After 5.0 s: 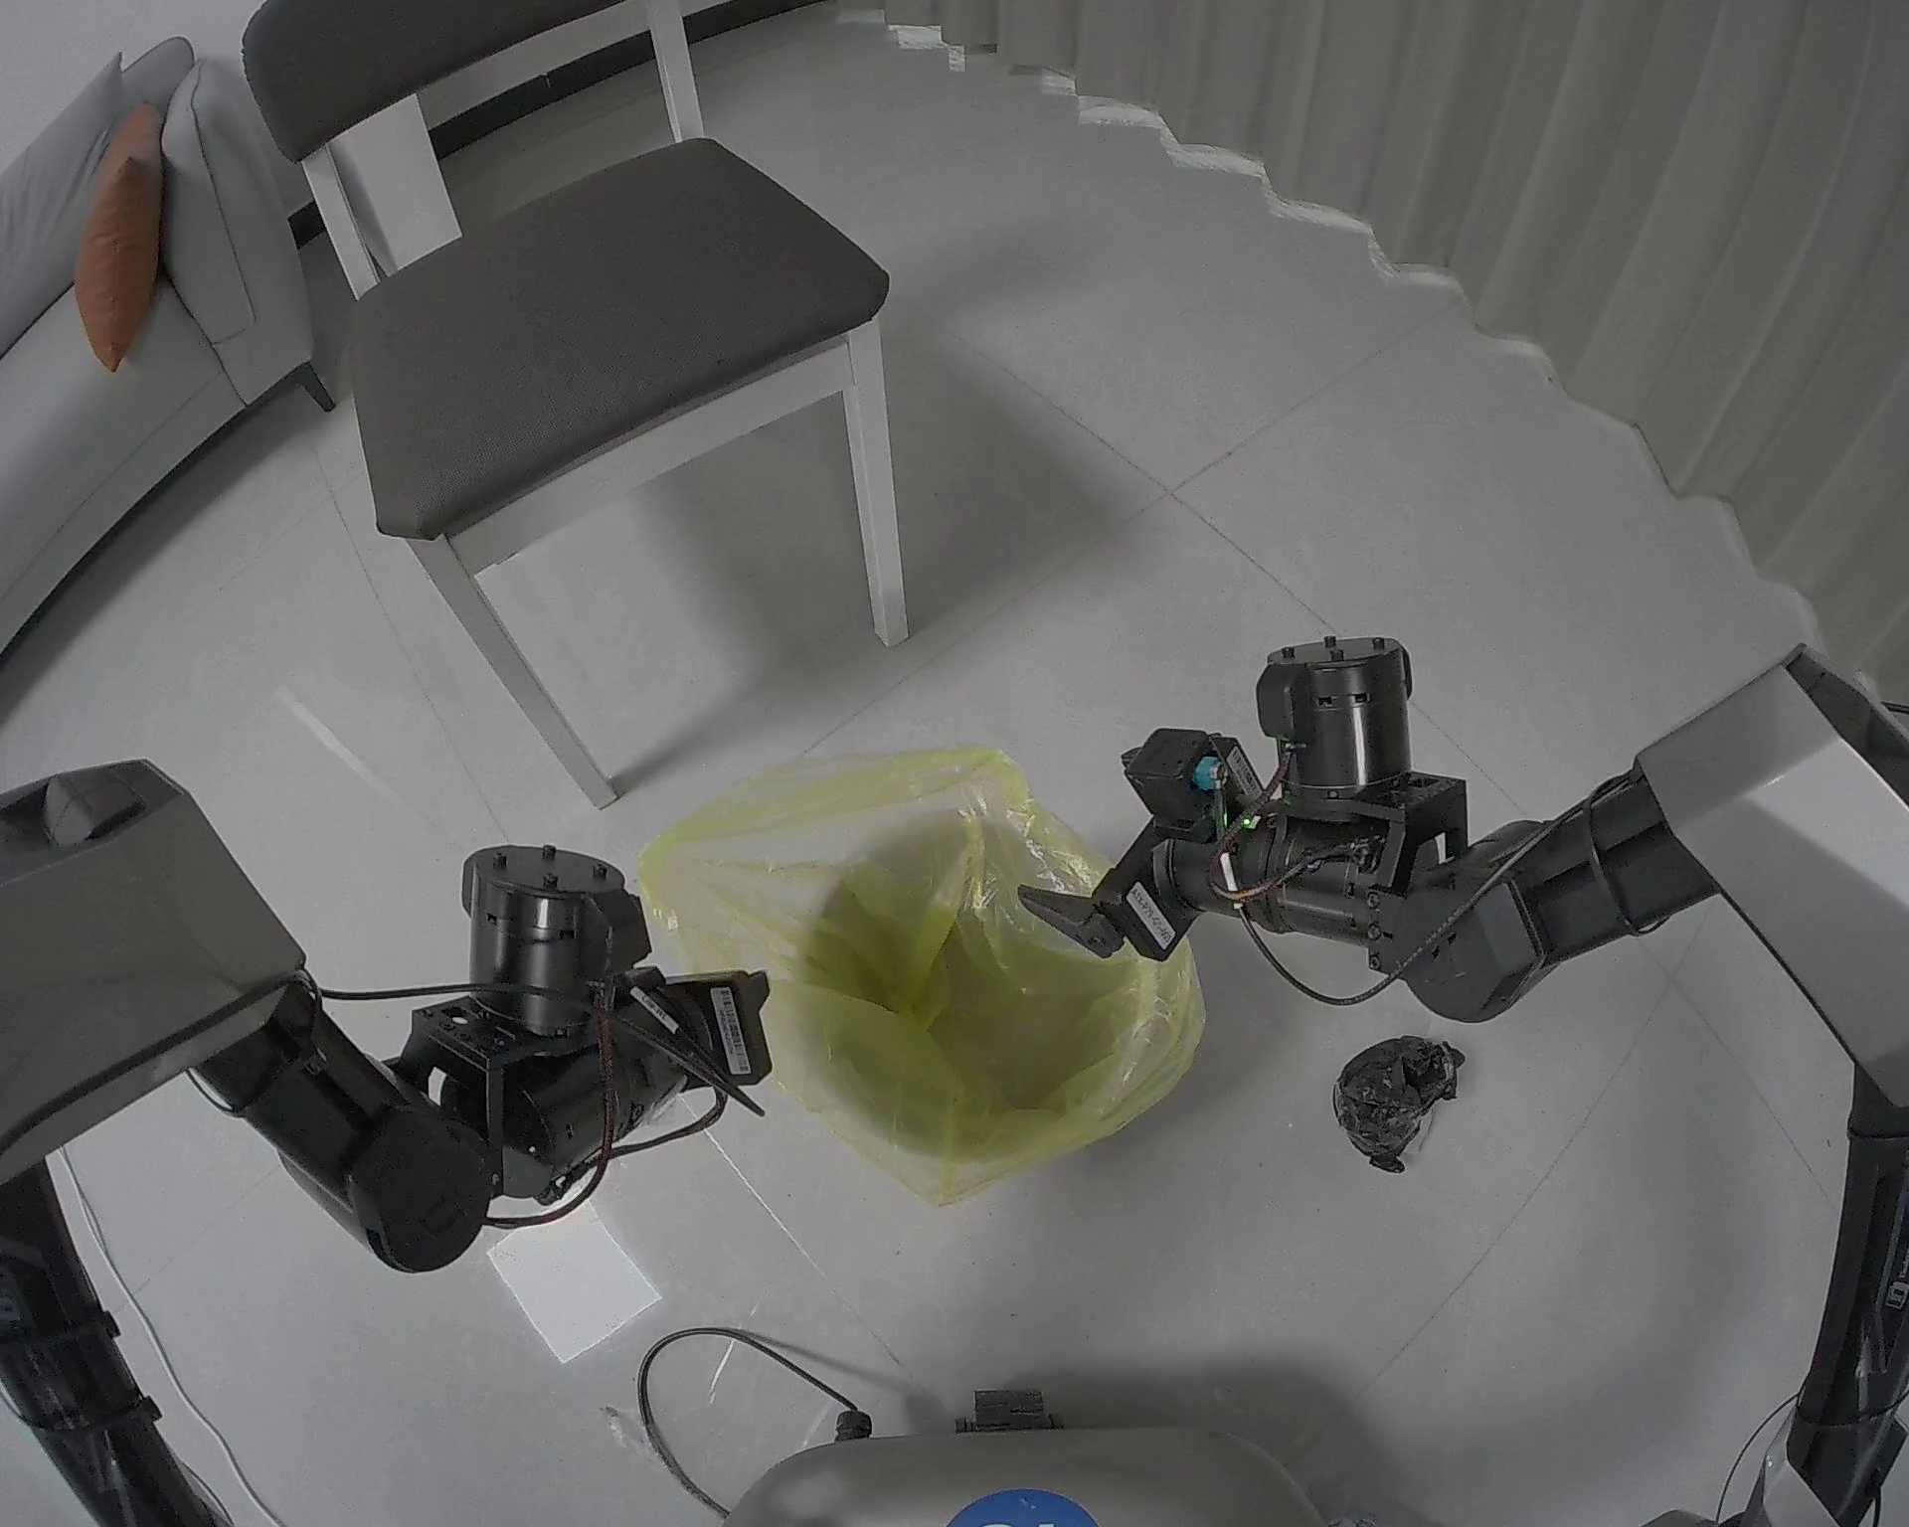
yellow plastic bag: (934, 963) (924, 988) (926, 988) (928, 992) (931, 987) (931, 984) (937, 969) (952, 959) (956, 969) (970, 979) (943, 987)
robot's left gripper: (710, 1000)/(762, 997) (690, 1109)/(698, 1109) (714, 1111)/(722, 1111) (730, 1122)/(737, 1122) (729, 1108)/(736, 1108) (730, 1111)/(737, 1111) (726, 1101)/(733, 1101) (747, 1062)/(754, 1062) (739, 1057)/(746, 1057) (738, 1080)/(745, 1079) (738, 1083)/(745, 1083)
robot's right gripper: (1040, 870)/(1142, 750) (1055, 847)/(1159, 727) (1103, 820)/(1208, 708) (1123, 825)/(1224, 719) (1094, 856)/(1192, 752) (1071, 873)/(1162, 771) (1122, 832)/(1127, 827) (1159, 809)/(1163, 805) (1165, 822)/(1170, 818) (1151, 873)/(1155, 870) (1121, 882)/(1206, 801)

